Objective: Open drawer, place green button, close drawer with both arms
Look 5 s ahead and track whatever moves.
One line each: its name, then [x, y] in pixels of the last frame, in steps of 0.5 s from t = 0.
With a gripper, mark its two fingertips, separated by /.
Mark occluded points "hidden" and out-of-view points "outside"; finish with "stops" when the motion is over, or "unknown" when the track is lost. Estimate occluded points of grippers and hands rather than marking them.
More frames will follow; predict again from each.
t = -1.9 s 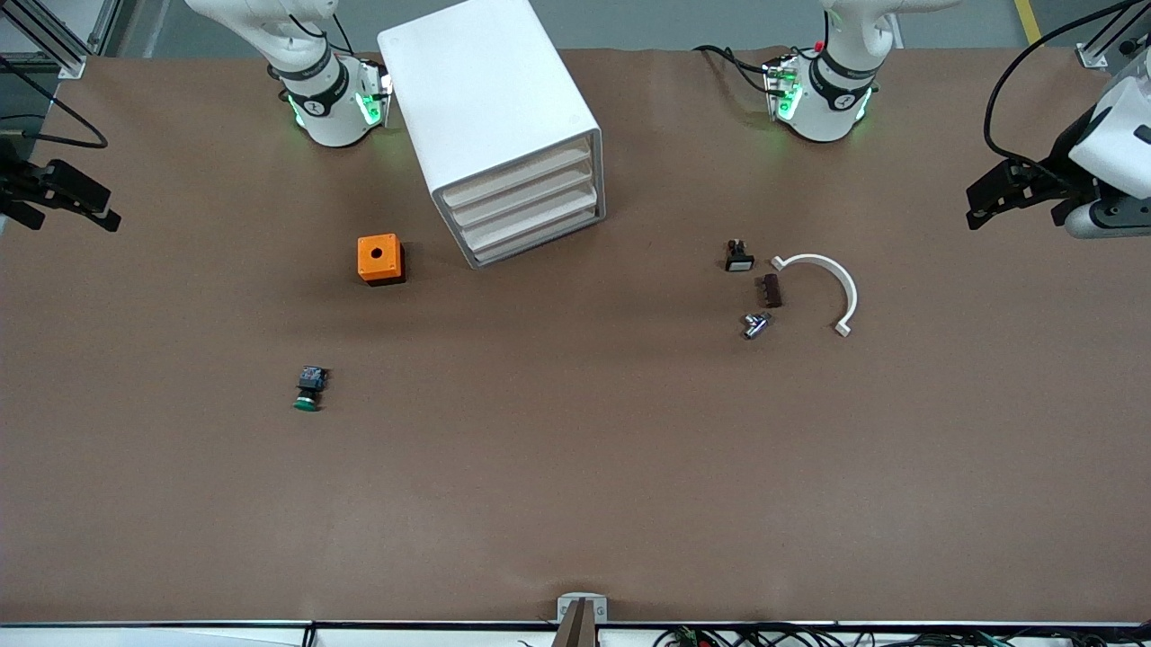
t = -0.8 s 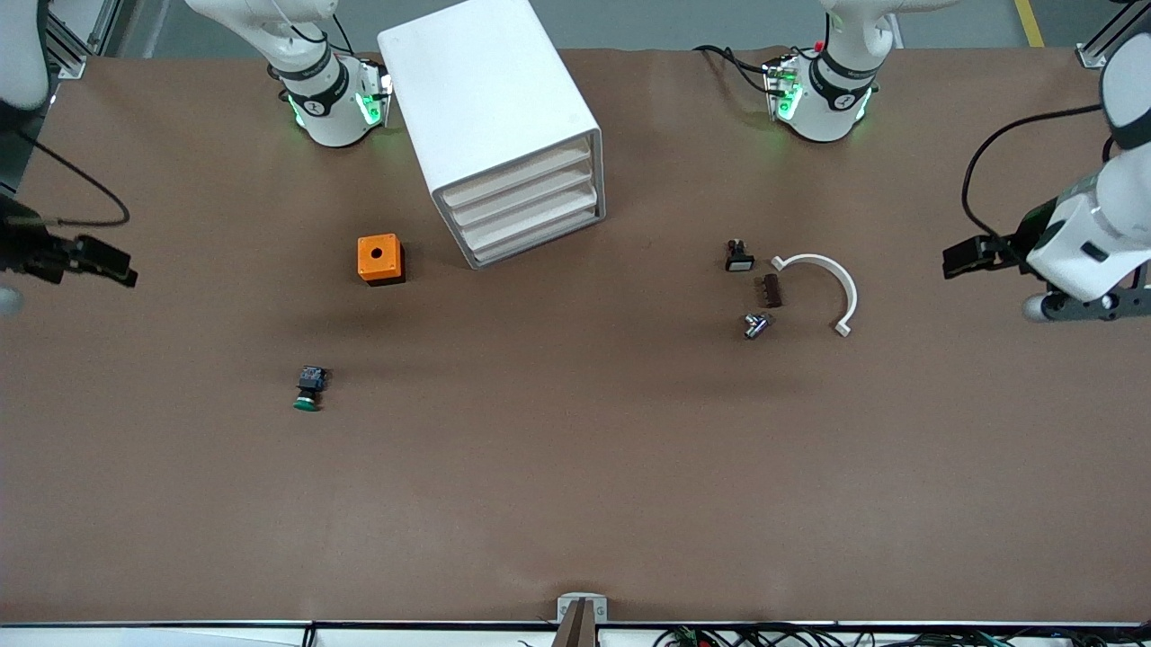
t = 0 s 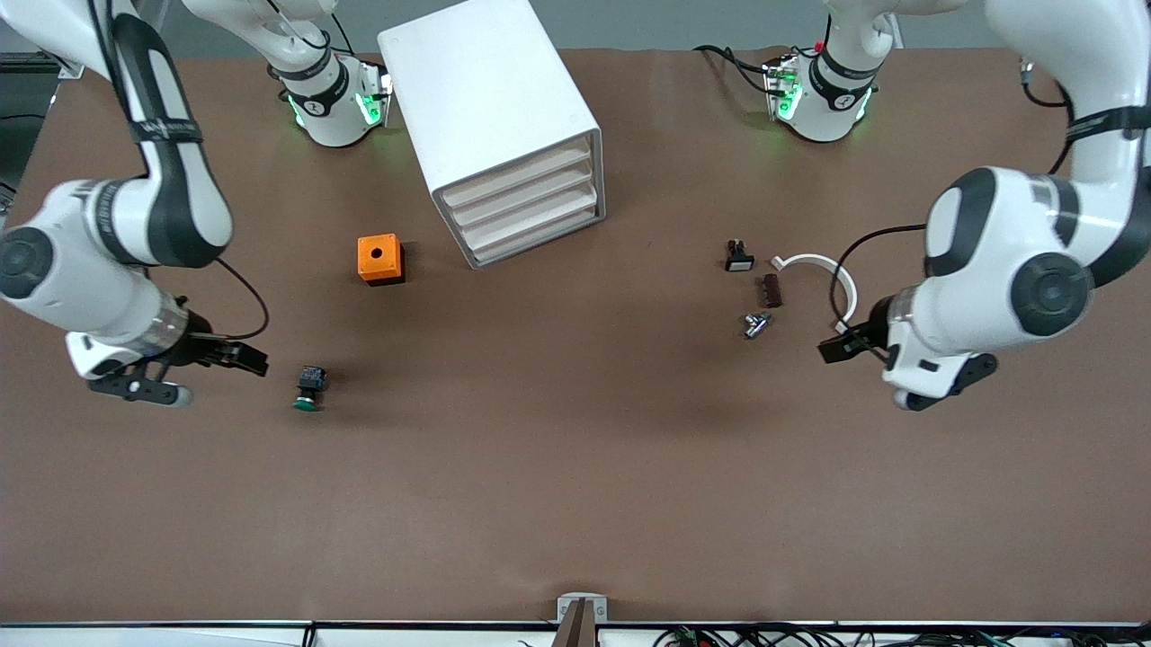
green push button: [311, 388] [311, 388] [311, 388] [311, 387] [313, 375] [317, 361] [354, 327] [389, 315] [407, 306] [439, 298] [488, 286]
white drawer: [505, 178] [505, 178] [505, 178] [505, 178] [505, 178] [505, 178] [506, 179] [510, 188] [535, 233] [543, 249] [544, 251]
robot's left gripper: [828, 348]/[878, 322] [727, 337]/[766, 300] [643, 300]/[663, 256] [593, 277]/[592, 231] [566, 257]/[560, 215] [547, 236]/[542, 211] [541, 218]/[538, 203] [552, 232]/[551, 226] [579, 282]/[578, 275] [580, 289]/[580, 282] [592, 334]/[587, 298]
robot's right gripper: [208, 361]/[259, 370] [277, 373]/[322, 379] [287, 374]/[330, 380] [300, 376]/[323, 380] [302, 373]/[321, 378] [318, 338]/[338, 347] [365, 302]/[383, 315] [396, 291]/[413, 305] [414, 284]/[431, 299] [447, 276]/[463, 291] [499, 267]/[513, 282]

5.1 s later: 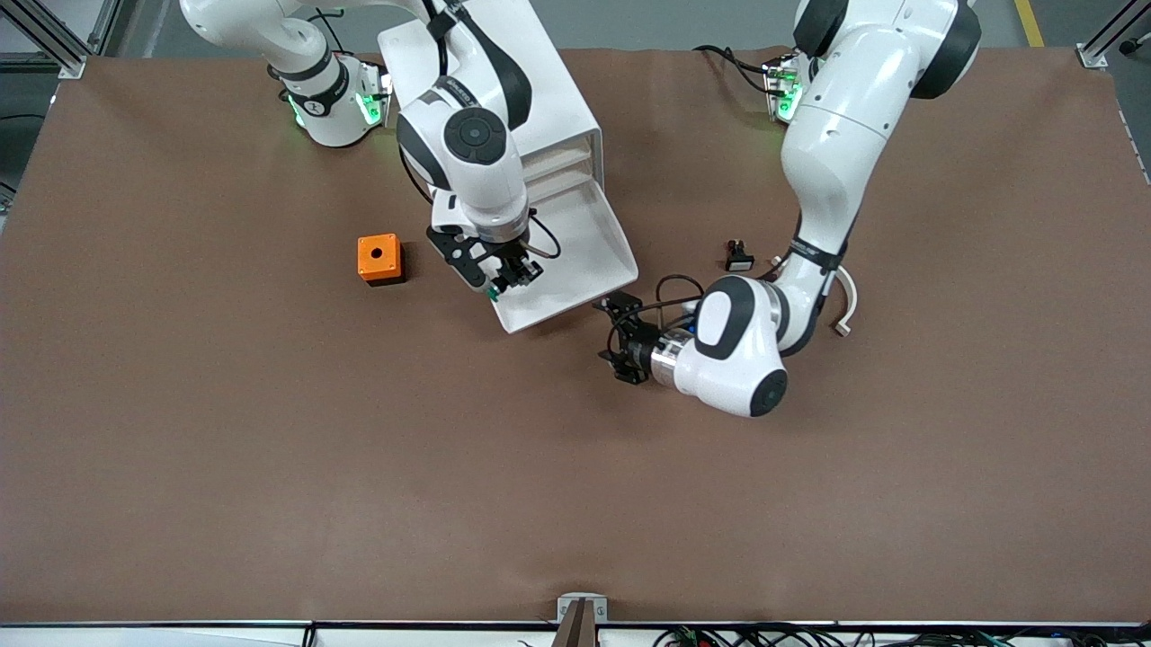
green push button: [502, 282] [522, 284] [543, 287] [550, 286] [552, 284] [552, 284] [552, 284] [552, 284] [552, 284] [544, 275] hidden
white drawer: [545, 252] [545, 252] [545, 252] [545, 252] [545, 252] [545, 252] [545, 252] [545, 252] [545, 252] [538, 241] [521, 207]
robot's left gripper: [600, 350]/[595, 305] [664, 392]/[658, 341] [726, 401]/[719, 346] [756, 367]/[764, 307] [770, 352]/[786, 299] [731, 374]/[753, 325] [676, 375]/[719, 344] [608, 354]/[657, 341] [573, 341]/[622, 335] [547, 321]/[592, 310] [516, 280]/[559, 265]
robot's right gripper: [508, 264]/[522, 280] [538, 259]/[552, 274] [551, 261]/[568, 282] [524, 258]/[561, 290] [376, 289]/[429, 313] [212, 286]/[275, 298] [83, 266]/[151, 270] [53, 260]/[124, 263] [60, 274]/[131, 277] [16, 218]/[93, 222] [48, 232]/[119, 235]

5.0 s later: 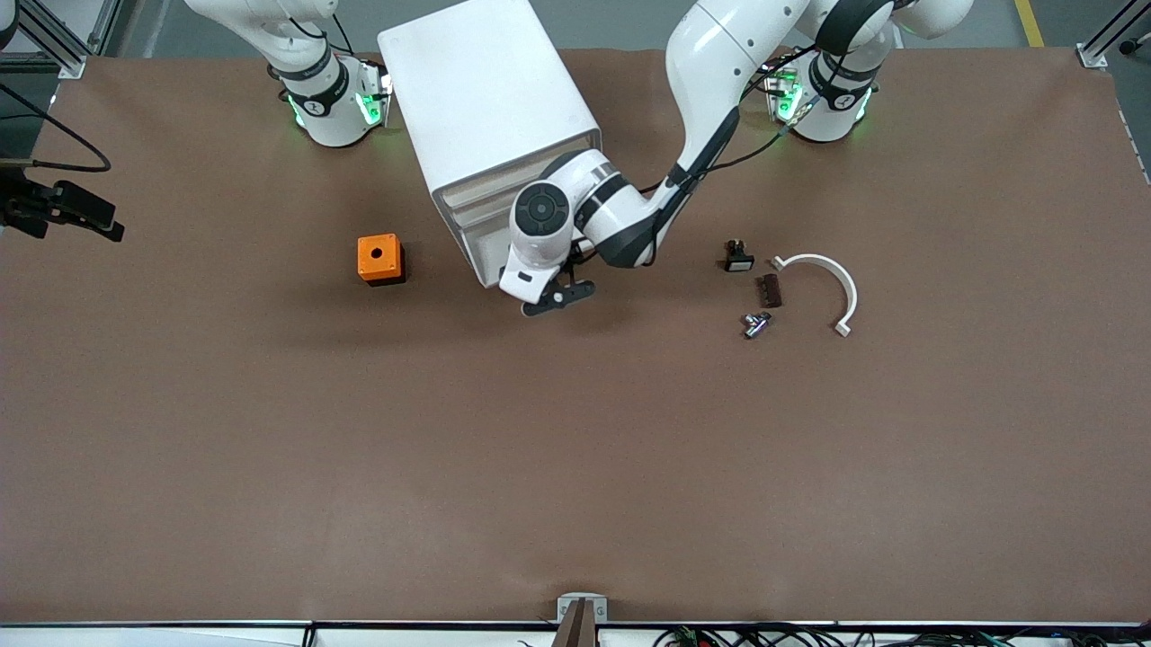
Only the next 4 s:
white drawer: [522, 208] [507, 181] stops
robot's left gripper: [518, 283]/[561, 267] [503, 246]/[544, 227] [505, 246]/[544, 226] [570, 328]/[611, 297] [731, 376]/[776, 340] [879, 363]/[933, 331] [953, 303]/[1022, 283] [971, 241]/[1046, 233] [952, 203]/[1028, 198]
robot's right gripper: [48, 232]/[119, 235] [42, 225]/[114, 228] [46, 218]/[117, 221] [50, 218]/[121, 219] [41, 211]/[113, 213] [36, 207]/[109, 208] stops

